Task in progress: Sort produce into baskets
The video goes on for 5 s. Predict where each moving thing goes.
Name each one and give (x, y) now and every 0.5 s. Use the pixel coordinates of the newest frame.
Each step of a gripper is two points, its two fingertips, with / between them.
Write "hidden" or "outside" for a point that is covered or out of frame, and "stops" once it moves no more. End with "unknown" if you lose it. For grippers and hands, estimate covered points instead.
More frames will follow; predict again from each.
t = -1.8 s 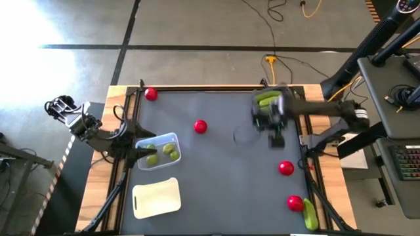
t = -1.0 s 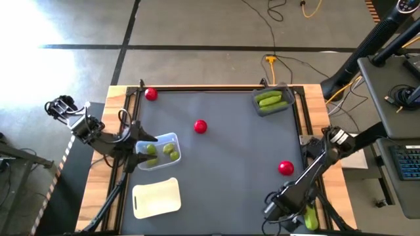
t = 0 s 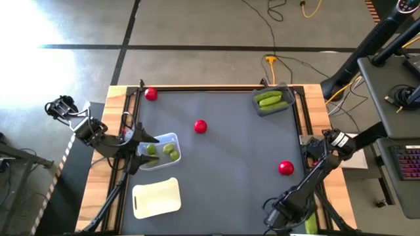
green cucumber: (310, 219) (310, 220) (309, 221) (307, 222) (302, 221) (284, 201) (266, 143) (273, 98) (276, 97) (277, 98) (279, 100)
red tomato: hidden hidden hidden hidden hidden (277, 140) (247, 127) (221, 132) (212, 147) (222, 161) (231, 175)
robot's left gripper: (159, 143)/(159, 158) (159, 143)/(159, 158) (159, 143)/(159, 159) (159, 143)/(159, 159) (158, 147)/(157, 163) (156, 145)/(155, 160) (159, 140)/(159, 155) (164, 132)/(167, 145) (183, 118)/(186, 130) (193, 114)/(198, 125) (198, 118)/(202, 131)
robot's right gripper: (296, 233)/(307, 224) (311, 232)/(322, 222) (302, 233)/(312, 223) (304, 233)/(315, 223) (300, 229)/(307, 222) (286, 223)/(292, 217) (248, 137)/(254, 134) (266, 90)/(272, 89) (271, 95)/(274, 89) (277, 99)/(274, 91) (267, 97)/(269, 82)

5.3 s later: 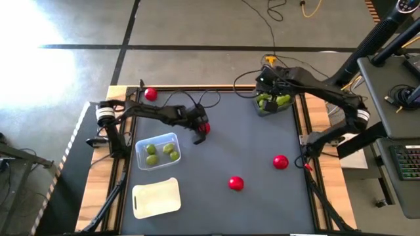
red tomato: (203, 128) (203, 140) (170, 183) (158, 198) (152, 198) (146, 194) (145, 193) (145, 194) (144, 194) (145, 193) hidden
red tomato: (236, 184) (231, 171) (232, 166) (231, 173) (229, 177) (229, 173) (226, 171) (216, 178) (206, 186) hidden hidden
robot's left gripper: (203, 122)/(206, 134) (207, 133)/(210, 144) (173, 176)/(173, 190) (159, 192)/(161, 206) (163, 189)/(166, 207) (215, 166)/(218, 185) (235, 159)/(239, 176) (236, 164)/(239, 180) (221, 174)/(223, 187) (167, 189)/(172, 201) (163, 179)/(171, 191)
robot's right gripper: (265, 98)/(270, 83) (254, 129)/(255, 114) (236, 180)/(236, 163) (235, 192)/(238, 176) (241, 187)/(246, 169) (258, 198)/(261, 178) (271, 212)/(275, 192) (269, 210)/(274, 191) (263, 204)/(267, 185) (246, 187)/(252, 169) (252, 182)/(263, 168)

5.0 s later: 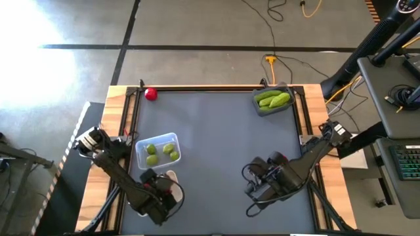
red tomato: (281, 162) hidden hidden hidden (280, 162) hidden hidden hidden (213, 172) (213, 173) (201, 179)
robot's left gripper: (163, 179)/(171, 191) (160, 174)/(171, 187) (170, 171)/(181, 185) (179, 178)/(189, 193) (175, 180)/(183, 196) (175, 181)/(185, 197) (177, 186)/(185, 202) (201, 178)/(206, 195) (211, 163)/(216, 180) (213, 166)/(219, 180) (205, 173)/(208, 186)
robot's right gripper: (252, 182)/(263, 168) (256, 169)/(269, 158) (277, 163)/(292, 158) (273, 164)/(288, 161) (262, 163)/(272, 162) (216, 176)/(224, 167) (211, 181)/(216, 166) (228, 185)/(237, 167) (245, 192)/(256, 176) (247, 190)/(257, 173) (248, 187)/(257, 170)

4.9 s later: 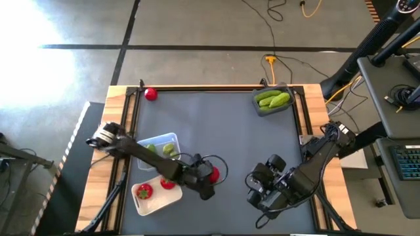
red tomato: (212, 174) (157, 197) (158, 195) (161, 195) (165, 196) (165, 195) stops
red tomato: (151, 94) (151, 94) (151, 94) hidden hidden hidden hidden (154, 94) (154, 93) (158, 93) (165, 93)
robot's left gripper: (212, 170)/(217, 182) (158, 190)/(161, 204) (157, 188)/(161, 202) (155, 164)/(160, 181) (153, 101)/(166, 107) (144, 94)/(158, 92) (147, 94)/(159, 91) (150, 99)/(159, 98) (148, 97)/(161, 95) (150, 95)/(160, 93) (171, 100)/(181, 105)
robot's right gripper: (248, 187)/(258, 170) (238, 184)/(248, 168) (231, 184)/(242, 169) (222, 158)/(230, 140) (231, 116)/(236, 98) (243, 112)/(248, 96) (245, 115)/(251, 101) (253, 120)/(260, 107) (259, 122)/(268, 110) (256, 123)/(264, 110) (251, 117)/(259, 103)

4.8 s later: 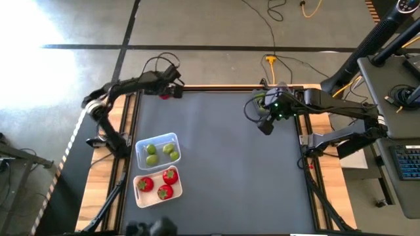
red tomato: (146, 184) (146, 184) (146, 184) hidden hidden hidden hidden hidden (142, 176) stops
red tomato: (165, 93) hidden (148, 189) (150, 195) (150, 196) (150, 194) (150, 193) (146, 191) stops
robot's left gripper: (160, 92)/(170, 93) (162, 138)/(169, 148) (148, 182)/(152, 194) (150, 186)/(154, 203) (147, 187)/(149, 204) (152, 186)/(155, 197) (152, 196)/(153, 199) (158, 189)/(158, 189) (181, 143)/(181, 143) (163, 110)/(163, 110) (153, 116)/(153, 116)
robot's right gripper: (255, 121)/(263, 107) (250, 113)/(260, 100) (244, 146)/(254, 135) (235, 165)/(243, 151) (231, 161)/(238, 145) (232, 163)/(239, 148) (232, 163)/(239, 147) (233, 164)/(240, 149) (219, 145)/(219, 134) (265, 118)/(265, 114) (267, 129)/(266, 124)

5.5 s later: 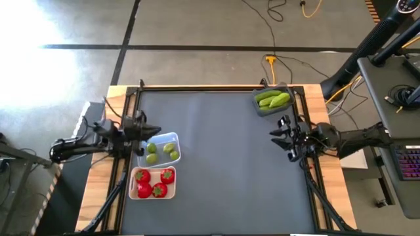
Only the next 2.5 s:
robot's left gripper: (161, 129)/(161, 129) (166, 137)/(166, 137) (169, 139)/(169, 139) stops

